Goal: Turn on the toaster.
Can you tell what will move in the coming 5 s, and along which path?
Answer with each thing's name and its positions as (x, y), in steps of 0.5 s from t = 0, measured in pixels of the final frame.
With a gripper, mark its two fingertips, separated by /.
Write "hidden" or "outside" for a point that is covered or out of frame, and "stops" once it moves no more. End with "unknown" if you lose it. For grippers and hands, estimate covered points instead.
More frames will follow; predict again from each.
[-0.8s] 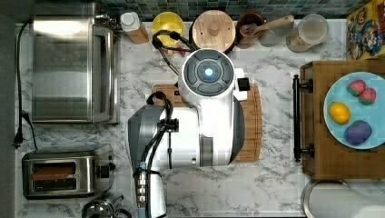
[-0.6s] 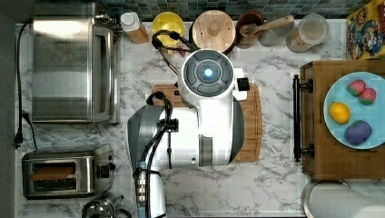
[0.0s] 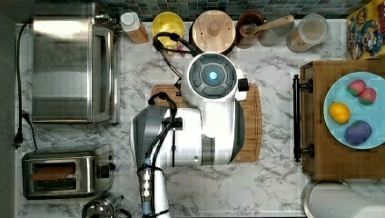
gripper: (199, 101)/(194, 97) (181, 118)/(176, 116) (153, 144)/(148, 143) (126, 163)/(120, 163) (114, 169)/(108, 170) (105, 167)/(100, 167) (98, 172)/(93, 173) (101, 175)/(95, 176) (108, 170)/(102, 170) (111, 170)/(105, 171) (114, 168)/(109, 168)

